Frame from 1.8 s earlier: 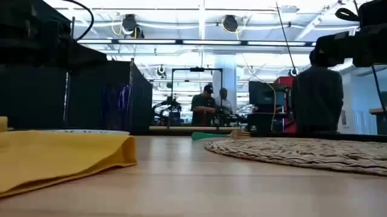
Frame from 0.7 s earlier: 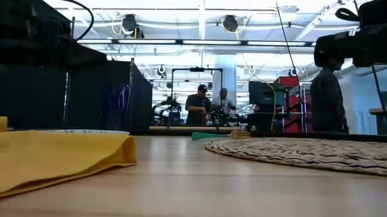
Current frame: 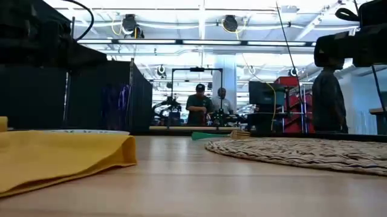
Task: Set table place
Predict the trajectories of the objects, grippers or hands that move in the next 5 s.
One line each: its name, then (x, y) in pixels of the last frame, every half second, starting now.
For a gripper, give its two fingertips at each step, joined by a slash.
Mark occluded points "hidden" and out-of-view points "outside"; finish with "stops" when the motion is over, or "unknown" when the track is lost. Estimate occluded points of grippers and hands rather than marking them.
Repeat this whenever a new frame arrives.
left gripper: (106, 59)/(106, 55) (107, 58)/(106, 53) (106, 51)/(106, 46) (102, 31)/(103, 24) (100, 14)/(100, 6) (104, 35)/(109, 30) (105, 48)/(110, 42) (129, 59)/(133, 50) (170, 83)/(175, 75) (195, 104)/(201, 97) (208, 113)/(216, 108)
right gripper: (315, 55)/(318, 53) (315, 55)/(318, 52) (312, 40)/(315, 37) (317, 12)/(320, 9) (325, 2)/(328, 0) (278, 3)/(281, 1) (244, 28)/(247, 25) (264, 37)/(263, 30) (281, 28)/(279, 20) (287, 25)/(285, 15) (295, 21)/(293, 12)

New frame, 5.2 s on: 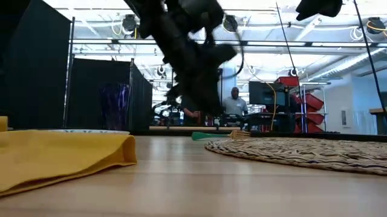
round woven placemat: (323, 154) (323, 154) (323, 154) (312, 159) (296, 164) (268, 171) (242, 173) (226, 173) stops
folded yellow napkin: (51, 157) (51, 157) (51, 157) (51, 157) (50, 156) (45, 153) stops
left gripper: (214, 116)/(223, 112) (207, 130)/(216, 128) (220, 135)/(229, 133) (203, 143)/(211, 142) (180, 150)/(187, 149) (137, 153)/(144, 152) (103, 153)/(112, 153) (86, 132)/(94, 131) (96, 79)/(101, 77) (72, 69)/(76, 67) (51, 88)/(58, 85)
right gripper: (298, 20)/(296, 10) (298, 20)/(297, 10) (298, 20)/(297, 10) (298, 20)/(297, 10) (298, 19)/(297, 9) (298, 18)/(297, 8) (297, 17)/(297, 6) (294, 17)/(294, 7) (288, 23)/(288, 13) (283, 38)/(283, 28) (277, 45)/(278, 34)

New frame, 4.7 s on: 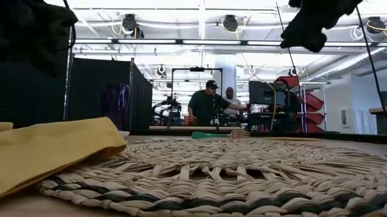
left gripper: (53, 77)/(58, 74) (50, 96)/(59, 92) (47, 115)/(59, 111) (67, 95)/(77, 91) (103, 49)/(108, 46) (102, 48)/(106, 45) (81, 83)/(85, 81) (77, 73)/(81, 71) (71, 81)/(76, 79) (65, 95)/(71, 93) (65, 105)/(73, 103)
right gripper: (281, 47)/(281, 36) (275, 43)/(275, 32) (268, 39)/(269, 29) (230, 55)/(230, 44) (171, 84)/(170, 71) (131, 95)/(133, 91) (176, 62)/(175, 58) (205, 46)/(204, 43) (212, 47)/(211, 44) (215, 49)/(214, 46) (219, 46)/(218, 42)

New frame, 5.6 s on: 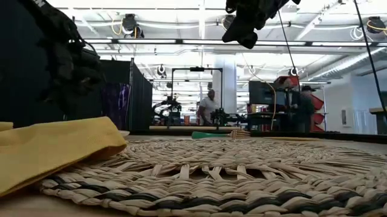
round woven placemat: (227, 174) (227, 174) (227, 174) (227, 174) (227, 174) (227, 174) (227, 174) (227, 174) (231, 174) (235, 175) (241, 175)
folded yellow napkin: (46, 150) (46, 150) (46, 150) (46, 150) (46, 150) (46, 150) (46, 150) (46, 150) (48, 151) (50, 151) (54, 154)
blue and yellow patterned plate: (80, 134) (80, 134) (82, 135) (86, 135) (88, 135) (90, 135) (90, 135) (90, 135) (94, 135) (98, 136) (101, 124)
purple tumbler: (115, 110) (116, 110) (122, 109) (130, 109) (134, 109) stops
left gripper: (65, 116)/(74, 114) (65, 129)/(79, 125) (65, 135)/(85, 129) (62, 133)/(82, 127) (55, 127)/(71, 122) (49, 124)/(64, 118) (51, 132)/(70, 125) (55, 137)/(76, 129) (61, 137)/(78, 130) (68, 137)/(79, 131) (72, 114)/(79, 108)
right gripper: (223, 42)/(222, 39) (224, 42)/(223, 39) (225, 42)/(224, 39) (225, 41)/(224, 38) (226, 40)/(225, 37) (228, 41)/(227, 38) (234, 46)/(233, 43) (235, 47)/(234, 44) (235, 47)/(233, 44) (234, 46)/(233, 43) (233, 50)/(232, 47)

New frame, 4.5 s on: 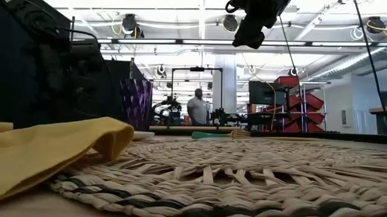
round woven placemat: (235, 175) (241, 175) (242, 175) stops
blue and yellow patterned plate: (98, 136) (101, 124) (108, 120) (116, 117) (125, 114) (134, 119) (138, 135) stops
left gripper: (68, 137)/(79, 131) (72, 114)/(79, 108) (81, 105)/(88, 99) (92, 99)/(99, 93) (103, 93)/(111, 87) (108, 92)/(120, 84) (93, 93)/(117, 84) (64, 112)/(83, 104) (64, 125)/(81, 117) (65, 133)/(81, 124) (69, 137)/(85, 127)
right gripper: (234, 46)/(233, 43) (233, 50)/(232, 47) (218, 65)/(217, 61) (201, 84)/(198, 79) (183, 102)/(179, 96) (173, 106)/(169, 99) (180, 111)/(175, 106) (195, 120)/(193, 117) (200, 105)/(198, 101) (197, 110)/(194, 107) (189, 127)/(187, 123)

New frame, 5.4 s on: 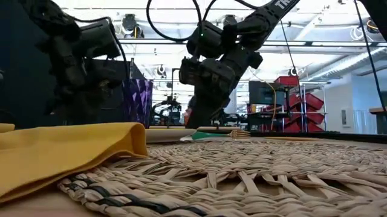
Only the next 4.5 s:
round woven placemat: (244, 176) (238, 177) (232, 179) (226, 180) stops
blue and yellow patterned plate: (138, 135) (146, 132) (155, 129) (162, 124) (165, 105) (168, 44) (202, 14) (272, 43) (294, 104) (303, 111)
left gripper: (75, 137)/(92, 128) (93, 131)/(107, 124) (111, 125)/(123, 119) (127, 118)/(136, 112) (129, 99)/(137, 93) (127, 58)/(132, 49) (143, 46)/(146, 35) (181, 81)/(184, 67) (197, 115)/(201, 102) (205, 106)/(211, 86)
right gripper: (189, 131)/(186, 128) (192, 135)/(189, 131) (196, 138)/(192, 135) (198, 121)/(194, 118) (200, 40)/(198, 37) (236, 30)/(234, 27) (257, 24)/(255, 21) outside (300, 3)/(298, 1) (300, 3)/(298, 1)

